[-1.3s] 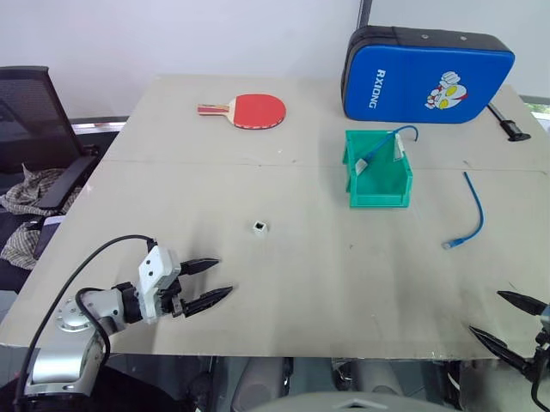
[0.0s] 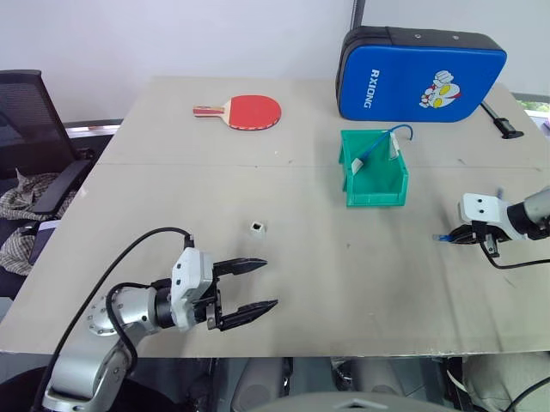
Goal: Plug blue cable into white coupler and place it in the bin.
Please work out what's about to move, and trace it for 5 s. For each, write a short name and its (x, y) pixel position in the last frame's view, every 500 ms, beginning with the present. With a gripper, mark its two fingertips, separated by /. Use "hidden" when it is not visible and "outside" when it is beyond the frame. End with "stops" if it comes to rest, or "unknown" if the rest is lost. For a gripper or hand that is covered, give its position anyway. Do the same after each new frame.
blue network cable: (486, 223) (424, 233) (399, 235) (397, 232) (393, 227) (392, 226) (395, 226) (406, 216) (408, 212) (408, 214) (405, 197)
white coupler: (258, 229) hidden hidden hidden hidden hidden hidden hidden (256, 230) (259, 229) (290, 228)
left gripper: (268, 262)/(278, 301) (287, 247)/(299, 282) (321, 230)/(333, 261) (344, 227)/(353, 251) (347, 233)/(351, 244) (351, 238)/(353, 243) (353, 239)/(355, 244) (301, 213)/(312, 227) (258, 209)/(279, 225) (257, 221)/(277, 230) (293, 226)/(304, 234)
right gripper: (449, 234)/(449, 242) (386, 233)/(387, 251) (403, 244)/(394, 279) (433, 253)/(412, 288) (410, 244)/(387, 266) (381, 233)/(368, 247) (366, 229)/(362, 239) (372, 222)/(370, 229) (373, 219)/(371, 226) (372, 221)/(369, 228) (361, 213)/(358, 220)

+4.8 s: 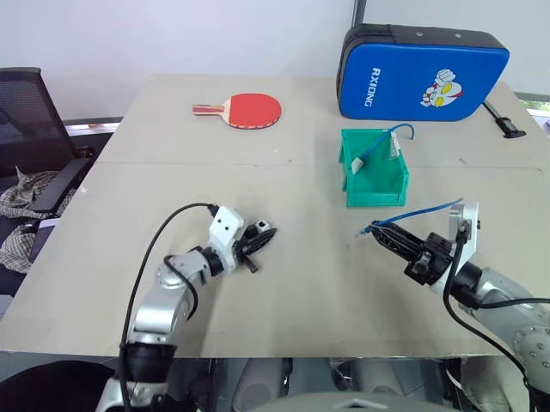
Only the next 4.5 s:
blue network cable: (410, 214) (393, 183) (368, 189) (368, 193) (370, 198) (361, 199) (349, 198) (384, 178) (424, 134) (382, 141)
white coupler: (262, 227) (320, 231) (330, 243) (329, 245) (328, 247) (327, 250) (325, 252) (337, 234) (368, 173) (354, 175)
left gripper: (262, 224)/(278, 228) (326, 230)/(333, 242) (332, 240)/(339, 255) (332, 241)/(338, 257) (331, 243)/(337, 259) (331, 243)/(337, 261) (331, 243)/(338, 263) (323, 228)/(330, 265) (284, 209)/(306, 241) (269, 200)/(295, 229)
right gripper: (373, 221)/(370, 228) (346, 209)/(343, 216) (330, 223)/(329, 231) (332, 226)/(330, 234) (333, 231)/(332, 239) (330, 235)/(328, 244) (324, 239)/(323, 248) (346, 216)/(343, 224) (395, 150)/(385, 158) (395, 147)/(377, 156)

